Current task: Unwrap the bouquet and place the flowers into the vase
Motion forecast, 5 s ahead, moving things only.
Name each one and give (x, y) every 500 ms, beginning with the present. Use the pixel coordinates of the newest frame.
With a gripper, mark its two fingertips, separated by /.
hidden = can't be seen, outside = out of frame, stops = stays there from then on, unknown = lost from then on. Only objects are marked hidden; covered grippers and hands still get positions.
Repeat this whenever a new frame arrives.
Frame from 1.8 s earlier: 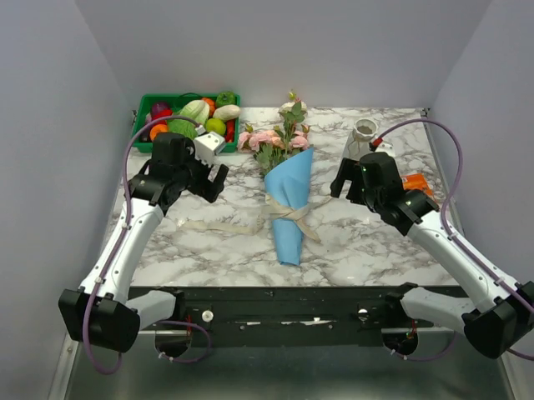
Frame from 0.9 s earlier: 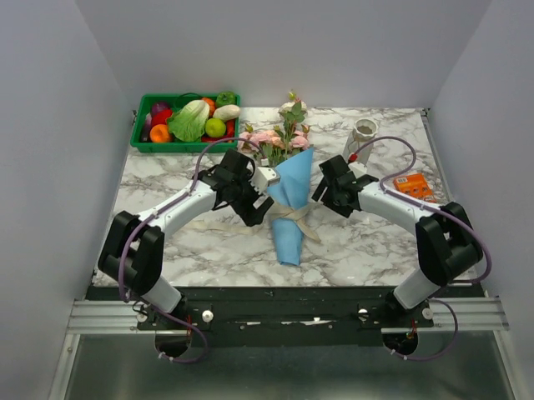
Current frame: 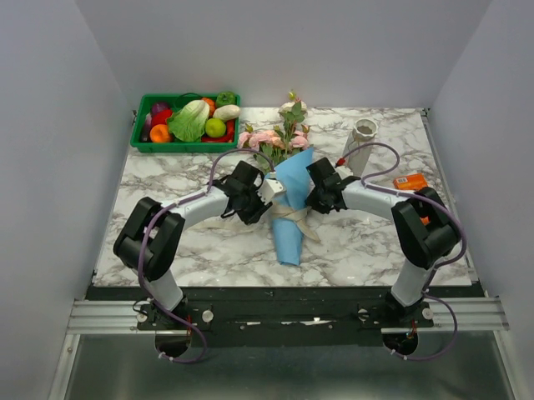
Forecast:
cream ribbon: (267, 218) (266, 215) (270, 217) (277, 220) stops
robot's left gripper: (255, 216)/(258, 221) (246, 199)/(246, 199) (174, 166)/(175, 166) (207, 152)/(230, 168) (264, 165)/(278, 180) (272, 166)/(283, 180) (271, 172)/(276, 179) (274, 175)/(274, 175) (270, 165)/(270, 165) (288, 155)/(289, 157) (258, 168)/(264, 176)
robot's right gripper: (309, 204)/(313, 207) (323, 200)/(323, 200) (380, 192)/(380, 192) (390, 175)/(413, 195) (370, 174)/(396, 188) (363, 173)/(386, 185) (364, 174)/(383, 183) (365, 174)/(380, 182) (364, 174)/(377, 181) (359, 177)/(378, 186) (359, 177)/(378, 187)

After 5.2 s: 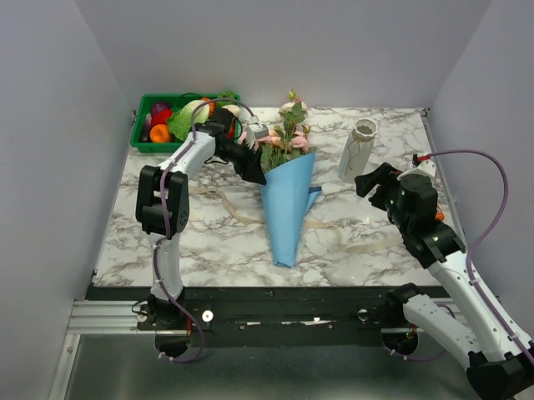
blue wrapping paper: (289, 205) (288, 203) (287, 200) (286, 198) (292, 203) (292, 203) (292, 204) (292, 205) (290, 205) (299, 208) (311, 210)
robot's left gripper: (261, 174)/(266, 182) (264, 178)/(267, 184) (265, 185)/(265, 185) (269, 172)/(269, 172) (273, 160)/(281, 172) (258, 177)/(265, 190) (264, 175)/(267, 188) (263, 190)/(264, 193) (275, 169)/(275, 169) (314, 181)/(318, 194) (342, 172)/(346, 187)
robot's right gripper: (358, 177)/(377, 187) (356, 178)/(373, 186) (356, 179)/(370, 185) (356, 181)/(369, 187) (354, 181)/(372, 190) (355, 181)/(372, 190) (354, 183)/(369, 190) (353, 182)/(367, 188) (354, 181)/(368, 187) (360, 180)/(378, 188) (367, 184)/(387, 193)

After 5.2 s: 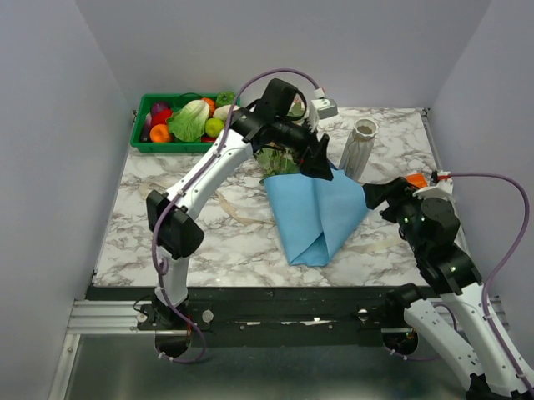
blue wrapping paper: (314, 210) (315, 210) (317, 210) (318, 210) (319, 210) (324, 211) (335, 221) stops
robot's left gripper: (324, 159)/(332, 176) (287, 201)/(299, 217) (318, 207)/(326, 227) (313, 198)/(323, 217) (312, 200)/(313, 201) (338, 204)/(340, 207) (344, 206)/(355, 227) (316, 195)/(330, 215) (231, 135)/(255, 148) (217, 154)/(240, 165) (215, 155)/(238, 167)
robot's right gripper: (366, 184)/(385, 193) (346, 183)/(367, 191) (374, 173)/(394, 182) (391, 170)/(408, 177) (399, 173)/(411, 178) (404, 175)/(415, 180) (407, 175)/(422, 182) (380, 181)/(396, 190) (343, 188)/(357, 194) (338, 184)/(351, 188) (338, 188)/(338, 188)

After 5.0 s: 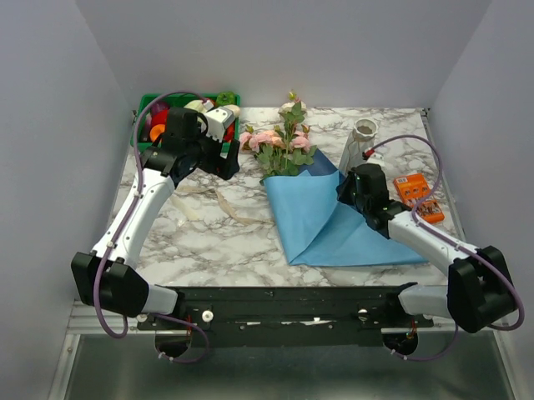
blue wrapping paper: (335, 221) (335, 223) (320, 222) (305, 222) (305, 222) (305, 222) (305, 222) (311, 221) (315, 225) (307, 232) (301, 246)
robot's left gripper: (215, 155)/(238, 167) (216, 155)/(239, 167) (161, 151)/(194, 156) (164, 157)/(195, 162) (246, 184)/(262, 191) (265, 193)/(276, 201) (268, 212)/(269, 213) (272, 209)/(272, 209) (262, 250)/(262, 250) (265, 238)/(257, 252) (262, 191)/(261, 210)
robot's right gripper: (338, 188)/(338, 188) (267, 170)/(267, 170) (200, 185)/(200, 185) (213, 190)/(232, 183) (303, 167)/(321, 167) (324, 170)/(340, 171) (326, 170)/(340, 171) (330, 169)/(344, 170) (331, 158)/(345, 159) (299, 232)/(308, 231) (295, 248)/(309, 242)

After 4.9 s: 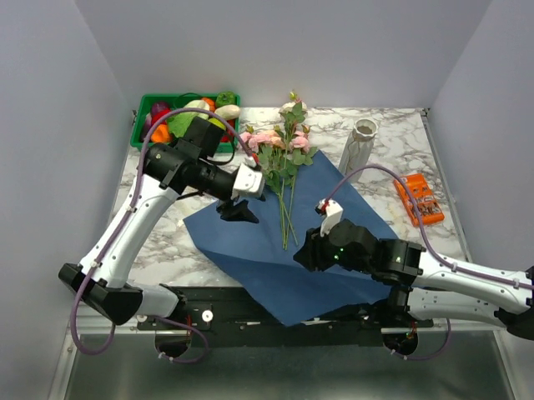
blue wrapping paper: (302, 242) (298, 264) stops
pink rose stem with large blooms: (295, 170) (295, 170) (295, 170) (295, 170) (301, 174) (314, 128) (354, 92) (393, 55) (403, 46) (392, 63) (387, 86)
robot's left gripper: (265, 201)/(260, 221) (249, 200)/(255, 209) (239, 201)/(247, 210) (235, 198)/(243, 208) (233, 197)/(242, 207) (231, 197)/(240, 206) (228, 194)/(237, 202) stops
robot's right gripper: (294, 255)/(304, 251) (298, 182)/(310, 182) (287, 187)/(294, 188) (289, 188)/(296, 189) (295, 190)/(295, 190) (304, 148)/(304, 148) (339, 98)/(339, 98) (404, 40)/(404, 40) (396, 51)/(396, 51) (377, 90)/(377, 90) (363, 102)/(386, 105)

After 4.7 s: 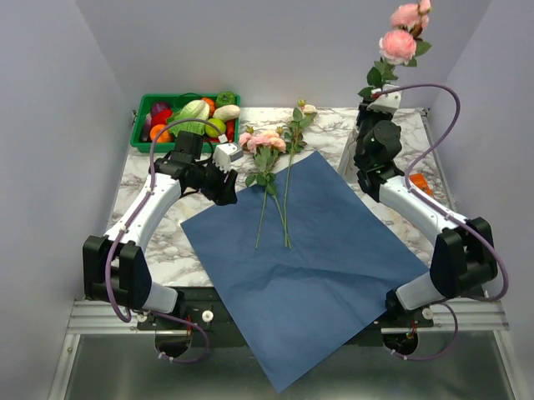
pink rose stem with large blooms: (389, 71) (385, 97) (385, 102) stops
white rose stem: (293, 157) (293, 157) (293, 157) (293, 157) (293, 157) (293, 158) (295, 125) (340, 59) (381, 31) (388, 38) (363, 54)
robot's right gripper: (370, 94)/(381, 96) (355, 114)/(378, 116) (298, 154)/(316, 151) (278, 162)/(292, 160) (284, 174)/(295, 173) (285, 176)/(289, 176) (291, 169)/(291, 169) (332, 65)/(332, 65) (378, 37)/(378, 37) (384, 49)/(384, 49) (367, 77)/(369, 77)

